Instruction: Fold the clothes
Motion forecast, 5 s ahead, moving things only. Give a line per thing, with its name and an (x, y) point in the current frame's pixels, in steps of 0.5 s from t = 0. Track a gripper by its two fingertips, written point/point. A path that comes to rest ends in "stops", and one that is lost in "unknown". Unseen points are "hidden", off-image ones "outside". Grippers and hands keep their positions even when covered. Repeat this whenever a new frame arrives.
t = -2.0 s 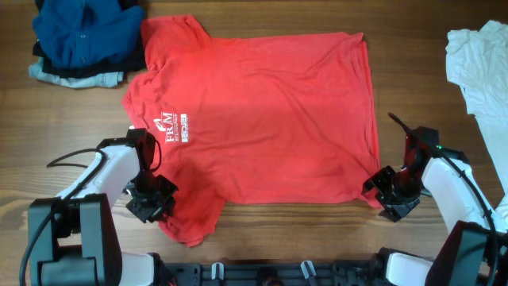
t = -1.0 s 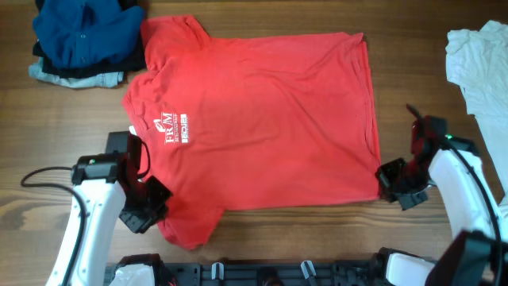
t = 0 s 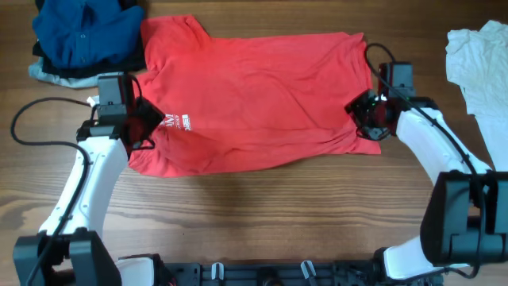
red t-shirt: (248, 103) (248, 103) (248, 103) (248, 103) (248, 103) (245, 107) (240, 113) (240, 116) (240, 117) stops
robot's left gripper: (138, 124)/(152, 109) (163, 160)/(189, 139) (183, 142)/(183, 142) (165, 112)/(190, 88) (175, 146)/(175, 146) (162, 150)/(162, 150) (137, 172)/(138, 171) (126, 93)/(161, 70) (143, 131)/(175, 110) stops
robot's right gripper: (348, 108)/(358, 123) (323, 113)/(353, 135) (315, 119)/(346, 137) (316, 118)/(348, 136) (354, 140)/(356, 141) (363, 150)/(363, 150) (386, 162)/(386, 162) (350, 51)/(382, 60) (338, 44)/(365, 51) (325, 49)/(344, 55) (342, 63)/(343, 63)

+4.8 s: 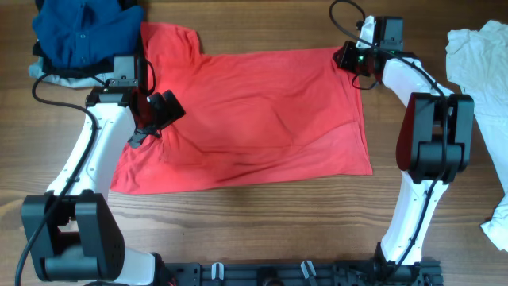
red t-shirt: (240, 117) (234, 123) (229, 129) (226, 129) (225, 130) (225, 131) (228, 135) (235, 142) (238, 145) (240, 145) (226, 151)
robot's left gripper: (143, 131)/(175, 111) (143, 132)/(175, 111) (158, 115)/(188, 95) (191, 31)/(226, 28) (185, 45)/(215, 43) (203, 45)/(203, 45) (178, 59)/(179, 59) (160, 119)/(161, 119) (149, 123)/(160, 121) (183, 130)/(183, 130) (146, 148)/(146, 148)
robot's right gripper: (335, 57)/(337, 57) (355, 74)/(355, 74) (354, 138)/(389, 151) (349, 105)/(385, 121) (355, 118)/(394, 130) (355, 118)/(394, 130) (346, 128)/(381, 140) (337, 128)/(369, 142) (335, 117)/(366, 131) (332, 128)/(336, 130) (350, 139)/(350, 139)

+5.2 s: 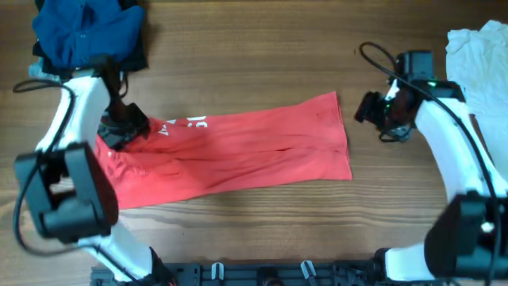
red t-shirt: (217, 155) (217, 155) (221, 156) (235, 156) (223, 156) stops
robot's left gripper: (128, 148)/(143, 138) (113, 147)/(146, 121) (113, 147)/(146, 122) (114, 151)/(147, 126) stops
robot's right gripper: (357, 116)/(384, 130) (340, 130)/(365, 145) (322, 149)/(322, 150) (340, 136)/(341, 136) (304, 129)/(342, 136) (317, 138)/(328, 141) (273, 121)/(283, 125) (300, 124)/(301, 124) (281, 125)/(281, 125) (286, 170)/(287, 170) (324, 135)/(356, 144)

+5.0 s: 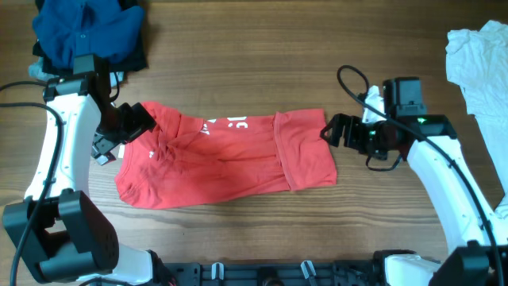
red t-shirt: (223, 156) (222, 157) (228, 158) (239, 158) (242, 158) (243, 158) (243, 158) (244, 158) (245, 158) (243, 158) (224, 160)
robot's left gripper: (114, 155)/(148, 130) (114, 153)/(148, 128) (114, 153)/(148, 129) (114, 154)/(148, 129) (114, 154)/(148, 129) (115, 155)/(148, 131) (115, 155)/(148, 131) (132, 146)/(165, 126) (151, 153)/(179, 137) (180, 153)/(206, 142) (207, 154)/(223, 149)
robot's right gripper: (322, 135)/(353, 144) (304, 142)/(319, 149) (351, 148)/(352, 148) (295, 153)/(302, 154) (290, 126)/(316, 128) (275, 138)/(278, 138) (282, 187)/(285, 187) (282, 151)/(316, 152) (287, 159)/(321, 156) stops

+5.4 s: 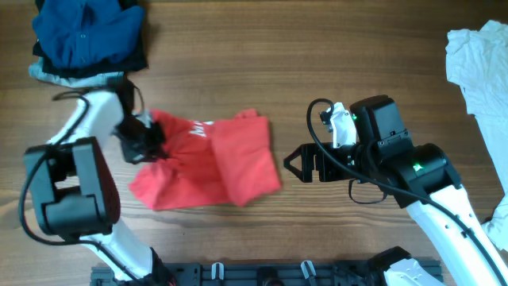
red t-shirt: (208, 162) (234, 163) (250, 165) (252, 164) (252, 164) (252, 164) (254, 165) (255, 164) stops
robot's left gripper: (164, 157)/(164, 157) (214, 148)/(215, 148) (262, 147)/(262, 147) (272, 150)/(283, 150) (204, 135)/(229, 119) (250, 129)/(250, 129) (297, 144)/(304, 144) (196, 165)/(225, 156) (240, 176)/(252, 174) (291, 198)/(294, 199) (213, 158)/(242, 153)
robot's right gripper: (286, 163)/(319, 160) (285, 162)/(318, 159) (286, 148)/(319, 147) (335, 101)/(366, 110) (332, 110)/(362, 117) (331, 114)/(362, 121) (331, 114)/(362, 122) (331, 112)/(362, 120) (331, 113)/(362, 121) (331, 111)/(362, 118) (311, 115)/(327, 120)

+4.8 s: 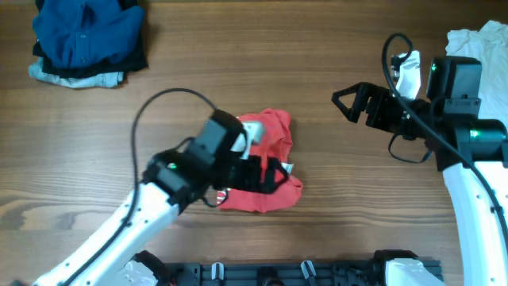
red t-shirt: (258, 163) (258, 163) (258, 163) (258, 163) (258, 163) (258, 163) (258, 163) (268, 163) (246, 117) (160, 23) (107, 2)
robot's left gripper: (260, 175)/(294, 183) (232, 165)/(232, 165) (216, 182)/(216, 182) (185, 163)/(195, 157) (149, 176)/(180, 152) (144, 168)/(174, 144) (196, 141)/(225, 135) (241, 156)/(261, 157) (253, 120)/(254, 120) (137, 19)/(138, 19) outside
robot's right gripper: (334, 98)/(365, 107) (269, 129)/(269, 130) (245, 130)/(245, 131) (266, 96)/(275, 100) (233, 171)/(242, 174) (235, 166)/(257, 174) (332, 161)/(371, 160) (353, 157)/(397, 161) (352, 159)/(396, 164) (345, 160)/(389, 164) (322, 157)/(365, 164)

